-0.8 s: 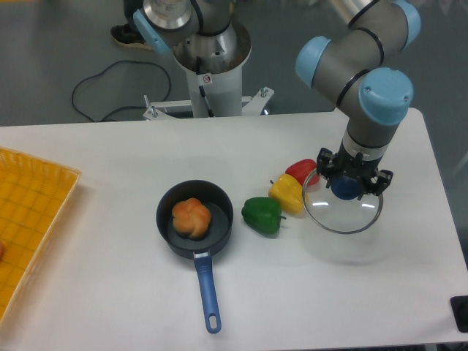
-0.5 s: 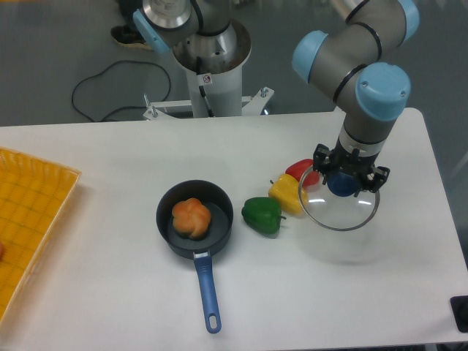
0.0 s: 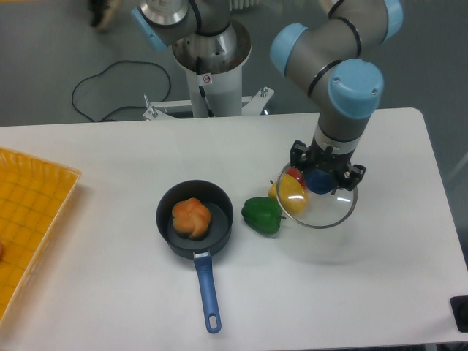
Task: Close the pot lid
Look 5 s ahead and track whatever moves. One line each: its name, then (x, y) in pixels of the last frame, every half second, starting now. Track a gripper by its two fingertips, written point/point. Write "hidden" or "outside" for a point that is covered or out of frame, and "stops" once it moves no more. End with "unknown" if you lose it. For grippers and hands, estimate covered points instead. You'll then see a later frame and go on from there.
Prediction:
glass pot lid with blue knob: (317, 195) (285, 195) (245, 199) (212, 203) (196, 205) (192, 207) (190, 209) (191, 210) stops
gripper: (330, 189)/(307, 179) (299, 189)/(277, 178) (251, 195)/(230, 184) (222, 200)/(202, 189) (204, 202)/(183, 191) (200, 204)/(180, 193) (197, 206)/(177, 195) (198, 208)/(178, 197) stops

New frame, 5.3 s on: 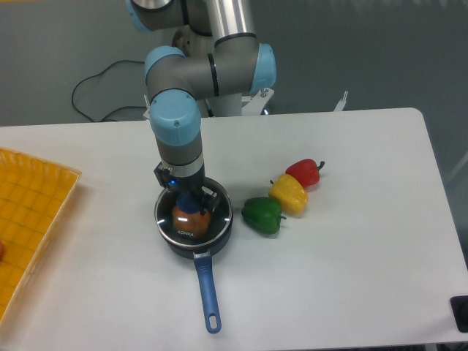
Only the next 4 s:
gripper: (201, 210)/(182, 199) (202, 211)/(182, 200) (202, 212)/(182, 202) (203, 213)/(181, 201) (205, 213)/(181, 200) (209, 214)/(177, 197) (209, 207)/(175, 189) (230, 183)/(193, 168) (306, 169)/(270, 149)

